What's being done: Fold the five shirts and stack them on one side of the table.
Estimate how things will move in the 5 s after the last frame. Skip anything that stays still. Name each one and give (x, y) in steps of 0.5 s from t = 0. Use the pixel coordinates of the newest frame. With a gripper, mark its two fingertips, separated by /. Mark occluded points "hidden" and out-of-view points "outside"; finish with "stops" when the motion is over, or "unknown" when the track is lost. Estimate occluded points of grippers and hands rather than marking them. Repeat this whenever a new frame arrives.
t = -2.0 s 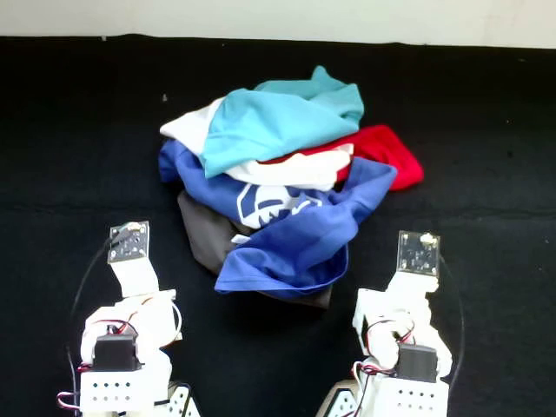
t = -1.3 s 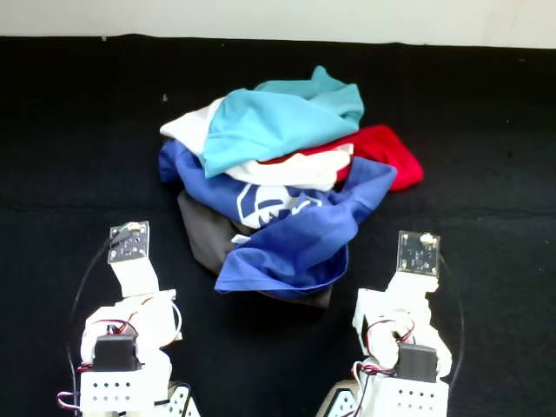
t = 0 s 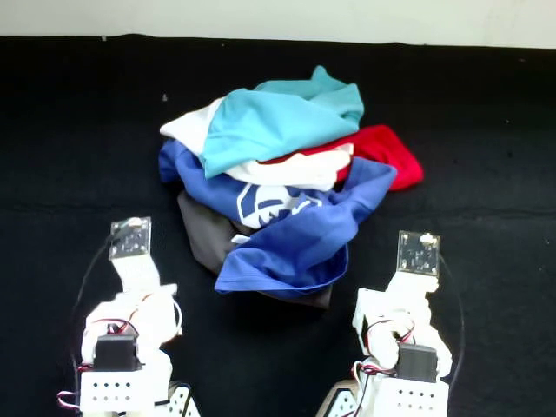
turquoise shirt: (282, 120) (282, 120) (283, 119) (284, 117) (241, 112) (223, 116) (222, 120) stops
white shirt: (256, 151) (256, 151) (256, 150) (256, 149) (182, 154) (93, 167) (51, 180) (47, 187) (47, 187) (47, 187) hidden
royal blue shirt with white logo: (282, 216) (282, 216) (281, 215) (281, 215) (166, 210) (70, 223) (34, 243) (30, 259) (30, 259) (30, 259) (26, 262)
dark gray shirt: (247, 238) (247, 238) (247, 238) (247, 238) (236, 227) (231, 223) (231, 223) (231, 223) (216, 222) (177, 219) (74, 201)
red shirt: (332, 149) (332, 149) (332, 149) (332, 149) (297, 145) (282, 142) stops
left gripper: (148, 291)/(157, 291) (176, 237)/(201, 237) (218, 210)/(248, 211) (259, 183)/(295, 185) (104, 150)/(120, 152) outside outside (109, 168)/(158, 188) (157, 203)/(194, 212) (88, 177)/(100, 181) outside
right gripper: (391, 298)/(400, 299) (391, 298)/(400, 299) (391, 298)/(400, 299) (391, 298)/(400, 299) (391, 298)/(400, 299) (391, 298)/(400, 299) (386, 279)/(401, 281) (378, 248)/(403, 250) (391, 234)/(414, 234) (427, 185)/(443, 185) (398, 146)/(414, 145)

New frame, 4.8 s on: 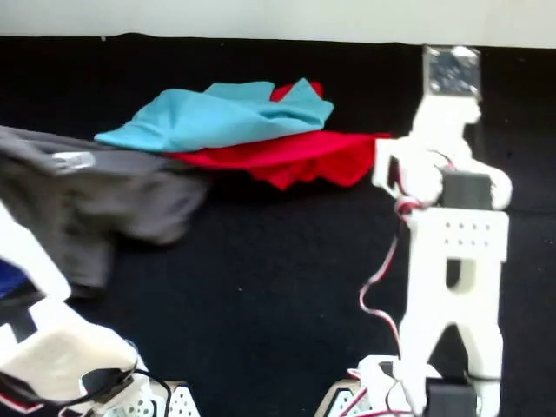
turquoise shirt: (219, 118) (215, 127) (215, 127) (215, 127) (108, 129) (22, 152) (13, 175) stops
dark gray shirt: (83, 195) (59, 208) stops
red shirt: (281, 142) (279, 143) (279, 143) (279, 143) (279, 143) (279, 143) (279, 143) (279, 143) (279, 143) (280, 143) (256, 150)
left gripper: outside outside (48, 108)/(97, 109) (136, 121)/(160, 124) outside outside outside (42, 108)/(87, 110) (165, 151)/(203, 155) (180, 160)/(193, 162) (133, 158)/(140, 161)
right gripper: (415, 146)/(431, 146) (372, 145)/(387, 142) (369, 145)/(385, 142) (370, 157)/(384, 154) (369, 154)/(383, 151) (307, 155)/(322, 151) (252, 141)/(267, 136) (326, 102)/(342, 100) (358, 125)/(376, 124) (358, 125)/(376, 124) (357, 106)/(375, 105)

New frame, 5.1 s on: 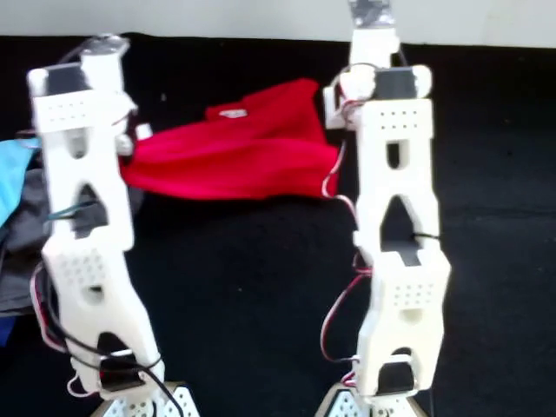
red shirt: (250, 152) (195, 213) (191, 228) (190, 226) (195, 205) (210, 222) (229, 232) (235, 234) stops
left gripper: (120, 157)/(128, 160) (40, 224)/(48, 228) (35, 258)/(43, 262) (31, 254)/(40, 257) (43, 210)/(51, 213) (82, 220)/(90, 224) (97, 241)/(105, 245) stops
right gripper: (356, 101)/(375, 100) (292, 119)/(310, 115) (225, 160)/(243, 153) (237, 143)/(249, 139) (283, 104)/(294, 102) (293, 156)/(303, 153) (296, 206)/(306, 202) (291, 221)/(302, 216) (284, 228)/(296, 223) (281, 231)/(293, 225) (284, 226)/(295, 220)

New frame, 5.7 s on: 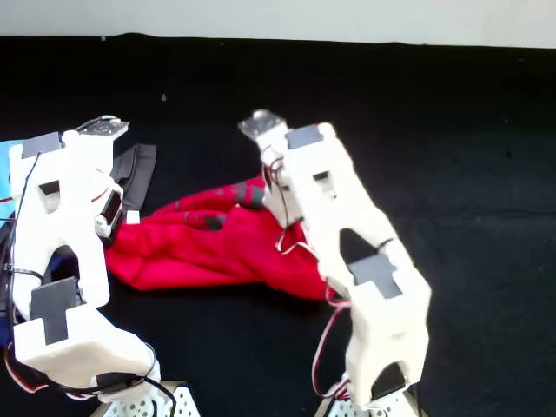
red shirt: (237, 235) (240, 233) (237, 232) (236, 224) (241, 182) (247, 141) (272, 149) (303, 169) (320, 191) (315, 215) (310, 240)
left gripper: (98, 243)/(107, 247) (98, 243)/(107, 247) (98, 243)/(107, 247) (96, 232)/(104, 235) (83, 174)/(93, 178) (71, 117)/(81, 120) (66, 102)/(76, 106) (62, 98)/(73, 102) (55, 110)/(67, 115) (43, 147)/(56, 154) (32, 184)/(46, 192)
right gripper: (288, 219)/(299, 214) (292, 207)/(303, 202) (279, 208)/(290, 203) (280, 201)/(290, 196) (342, 142)/(352, 140) (405, 84)/(415, 84) (458, 76)/(469, 77) (508, 81)/(521, 82) (541, 101)/(553, 103) (547, 144)/(554, 149) (554, 187)/(554, 195)

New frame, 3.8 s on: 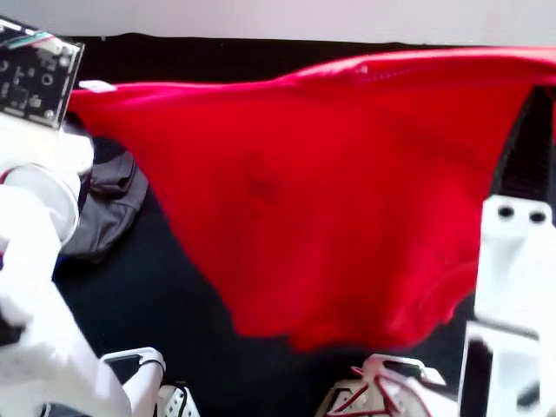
red shirt: (321, 181) (317, 206) (312, 230) (306, 246) (292, 228) (278, 209) (269, 211) (268, 223) (279, 212) (313, 183) (351, 152)
left gripper: (60, 96)/(71, 100) (48, 132)/(61, 138) (36, 169)/(50, 177) (35, 193)/(50, 202) (77, 166)/(89, 173) (119, 139)/(129, 144) (140, 144)/(148, 148) (128, 165)/(136, 169) (162, 144)/(171, 148) (155, 120)/(165, 125) (136, 97)/(146, 104)
right gripper: (539, 83)/(553, 85) (545, 127)/(554, 131) (551, 170)/(554, 176) (544, 197)/(544, 205) (482, 161)/(486, 165) (420, 124)/(428, 125) (373, 129)/(383, 126) (380, 151)/(390, 148) (435, 131)/(445, 131) (492, 110)/(498, 113) (548, 90)/(549, 96)

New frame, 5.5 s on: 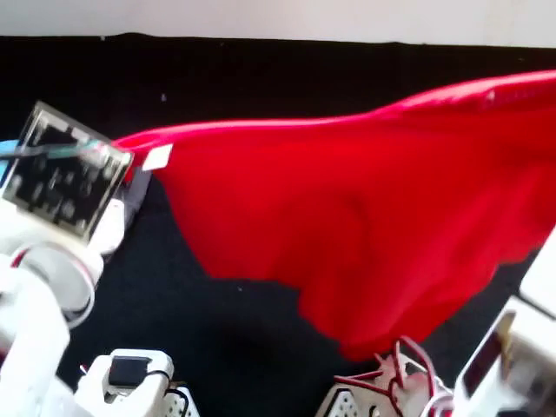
red shirt: (361, 200) (339, 213) (323, 233) (326, 239) (254, 242) (251, 243) (248, 244) (247, 244) (250, 244) stops
left gripper: (109, 150)/(122, 158) (70, 169)/(84, 182) (31, 198)/(47, 216) (59, 166)/(72, 183) (152, 103)/(161, 109) (137, 130)/(145, 135) (121, 158)/(130, 162) (116, 174)/(125, 179) (127, 175)/(136, 180) (137, 177)/(146, 181) (142, 177)/(150, 182)
right gripper: (554, 133)/(554, 142) (554, 143)/(554, 151) (554, 167)/(554, 175) (554, 116)/(554, 124) (533, 82)/(545, 85) (409, 117)/(423, 117) (285, 153)/(301, 148) (222, 173)/(239, 166) (253, 169)/(266, 164) (283, 165)/(294, 162) (295, 163)/(305, 161)

